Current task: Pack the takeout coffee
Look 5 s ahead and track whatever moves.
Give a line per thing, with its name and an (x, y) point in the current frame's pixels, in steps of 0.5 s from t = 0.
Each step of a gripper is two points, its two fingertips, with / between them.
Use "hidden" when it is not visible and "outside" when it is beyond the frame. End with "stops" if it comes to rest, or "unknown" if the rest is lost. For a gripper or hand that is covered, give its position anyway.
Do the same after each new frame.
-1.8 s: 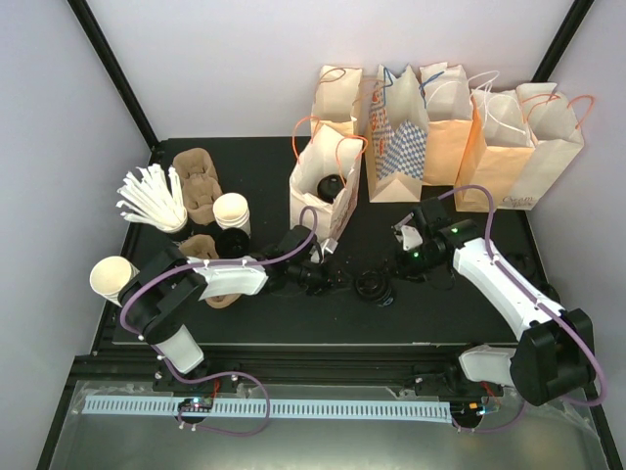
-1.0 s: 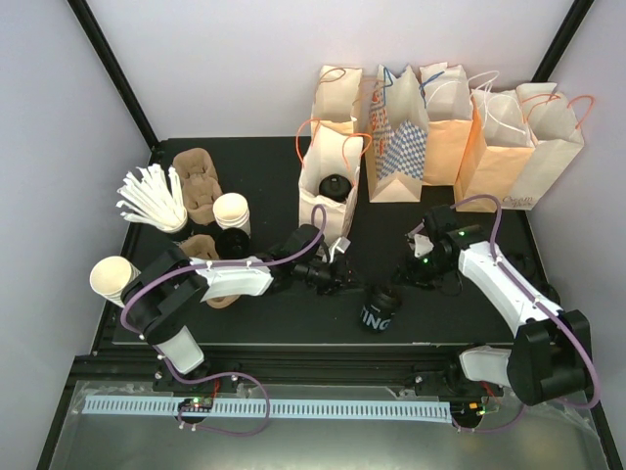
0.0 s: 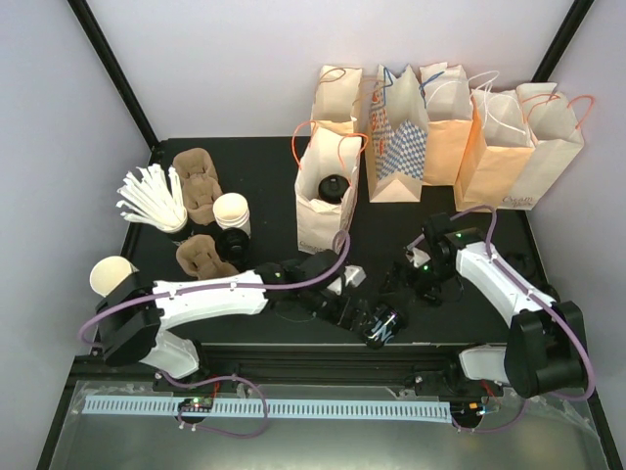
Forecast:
black lidded coffee cup with white lettering: (383, 326) (388, 328) (390, 329) (391, 332) (389, 331) (383, 326) (371, 316) (373, 293) (377, 292) (382, 295) (381, 300)
robot's left gripper: (347, 316)/(375, 325) (364, 319)/(394, 339) (363, 315)/(391, 339) (371, 317)/(392, 344) (374, 316)/(391, 343) (375, 317)/(389, 338) (358, 302)/(375, 322) (358, 279)/(376, 299) (364, 275)/(381, 297) (368, 282)/(384, 304) (368, 285)/(383, 308)
robot's right gripper: (380, 291)/(409, 303) (383, 303)/(407, 314) (386, 305)/(409, 315) (384, 309)/(404, 319) (380, 303)/(399, 315) (382, 284)/(400, 296) (385, 252)/(409, 264) (374, 260)/(398, 270) (372, 267)/(384, 270) (372, 280)/(386, 279) (371, 288)/(384, 285)

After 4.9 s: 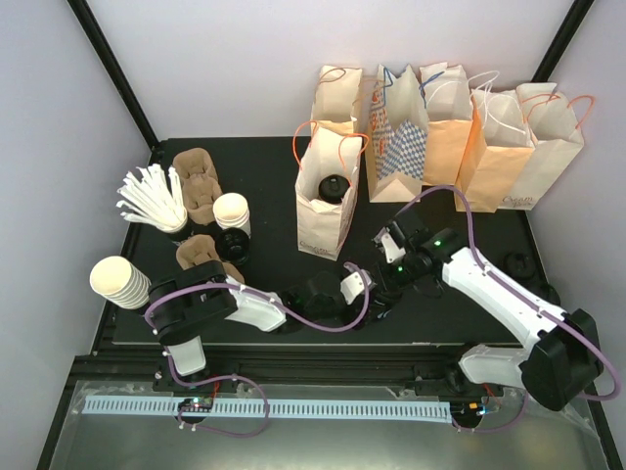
black lidded coffee cup with white lettering: (381, 300) (374, 305) (367, 311) (360, 316) (366, 311) (373, 305) stops
robot's left gripper: (368, 284)/(383, 307) (363, 290)/(379, 316) (356, 294)/(374, 324) (353, 298)/(372, 329) (338, 303)/(359, 329) (329, 294)/(346, 299) (341, 305)/(354, 305) (350, 302)/(360, 300) (354, 300)/(361, 299) stops
robot's right gripper: (370, 287)/(385, 284) (370, 301)/(383, 298) (366, 308)/(379, 304) (363, 305)/(381, 300) (359, 295)/(380, 288) (360, 300)/(392, 289) stops

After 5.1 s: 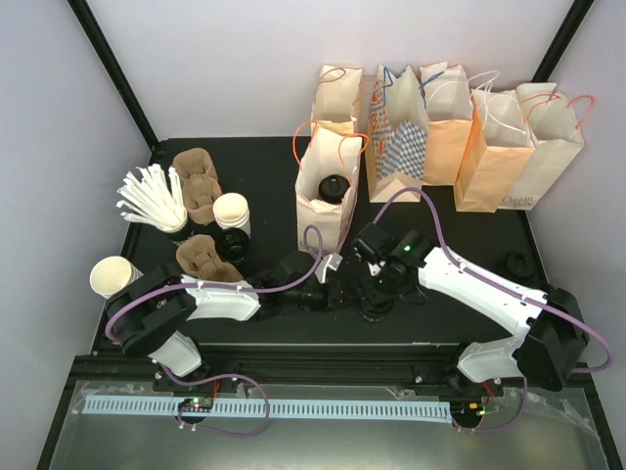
black lidded coffee cup with white lettering: (376, 303) (377, 304) (378, 304) (377, 304) (377, 304) (377, 304) (378, 304) (379, 305) (379, 305) (379, 307) (354, 297)
robot's left gripper: (356, 300)/(360, 300) (358, 300)/(362, 300) (354, 302)/(362, 300) (352, 290)/(359, 287) (355, 291)/(361, 289) (357, 291)/(361, 289) (360, 294)/(364, 292) (362, 296)/(365, 294) (362, 297)/(365, 294) (354, 299)/(365, 293) (324, 283)/(338, 276)
robot's right gripper: (362, 301)/(390, 291) (364, 301)/(390, 291) (364, 302)/(390, 291) (364, 303)/(389, 291) (364, 303)/(388, 290) (363, 303)/(388, 291) (366, 305)/(391, 293) (367, 305)/(392, 294) (367, 305)/(392, 294) (367, 306)/(392, 294) (347, 297)/(368, 283)

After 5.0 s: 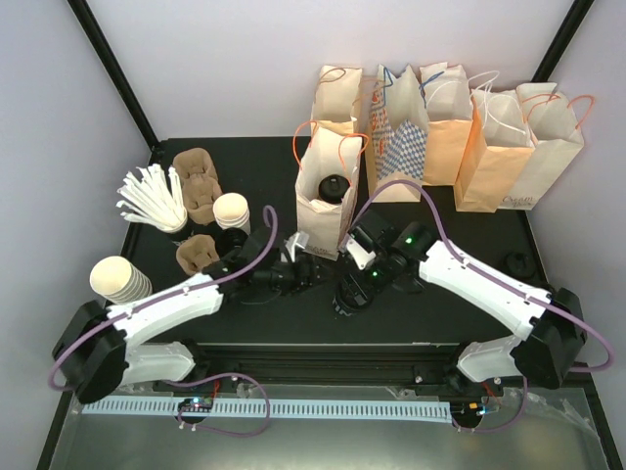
black lidded coffee cup with white lettering: (352, 297) (333, 303) (339, 308) (359, 305) (378, 272) (377, 263) (359, 286) (350, 291) stops
robot's left gripper: (322, 281)/(335, 274) (287, 271)/(299, 262) (291, 277)/(301, 269) (292, 280)/(301, 271) (294, 282)/(303, 273) (312, 281)/(321, 273) (315, 277)/(325, 269) (310, 269)/(320, 261) (310, 272)/(320, 264) stops
robot's right gripper: (346, 297)/(367, 283) (330, 299)/(349, 290) (341, 285)/(356, 293) (372, 285)/(382, 310) (376, 255)/(392, 279) (378, 255)/(405, 268) (347, 277)/(373, 274) (342, 297)/(361, 277) (337, 297)/(358, 269) (331, 290)/(356, 264) (329, 273)/(370, 274)

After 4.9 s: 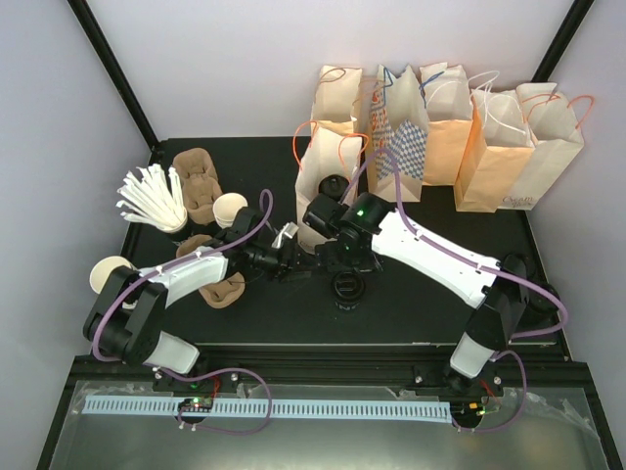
black lidded coffee cup with white lettering: (347, 291) (347, 291) (347, 291) (346, 291) (346, 290) (343, 286) (340, 275) (368, 282) (379, 288) stops
robot's left gripper: (310, 274)/(318, 267) (312, 275)/(319, 268) (312, 277)/(319, 271) (307, 277)/(314, 271) (303, 277)/(310, 271) (303, 278)/(309, 272) (303, 280)/(309, 275) (308, 285)/(314, 279) (335, 294)/(342, 289) (353, 294)/(360, 289) (355, 292)/(361, 287)
robot's right gripper: (327, 270)/(369, 268) (348, 277)/(378, 305) (349, 268)/(364, 303) (344, 262)/(357, 297) (346, 266)/(359, 297) (344, 269)/(356, 293) (326, 263)/(354, 271) (356, 280)/(383, 272) (365, 291)/(391, 282) (362, 284)/(389, 278) (363, 284)/(389, 278)

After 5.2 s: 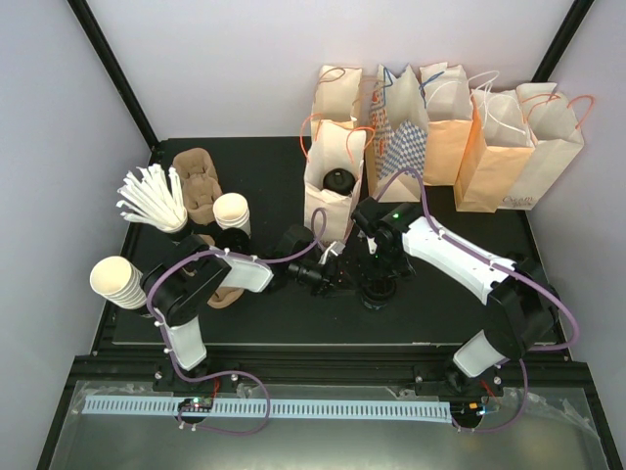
black lidded coffee cup with white lettering: (378, 291) (378, 291) (379, 291) (379, 291) (380, 279) (382, 269) (380, 288) (379, 293) stops
robot's left gripper: (355, 293)/(361, 288) (355, 292)/(361, 288) (354, 294)/(360, 290) (347, 293)/(359, 287) (314, 278)/(330, 272) (288, 239)/(307, 237) (325, 285)/(339, 280) (343, 295)/(354, 289) (352, 301)/(362, 296) (360, 299)/(366, 295) (361, 299)/(366, 296)
robot's right gripper: (363, 284)/(389, 278) (364, 285)/(391, 280) (364, 285)/(391, 280) (364, 284)/(390, 278) (369, 277)/(396, 272) (367, 260)/(396, 259) (366, 277)/(394, 280) (368, 280)/(395, 287) stops

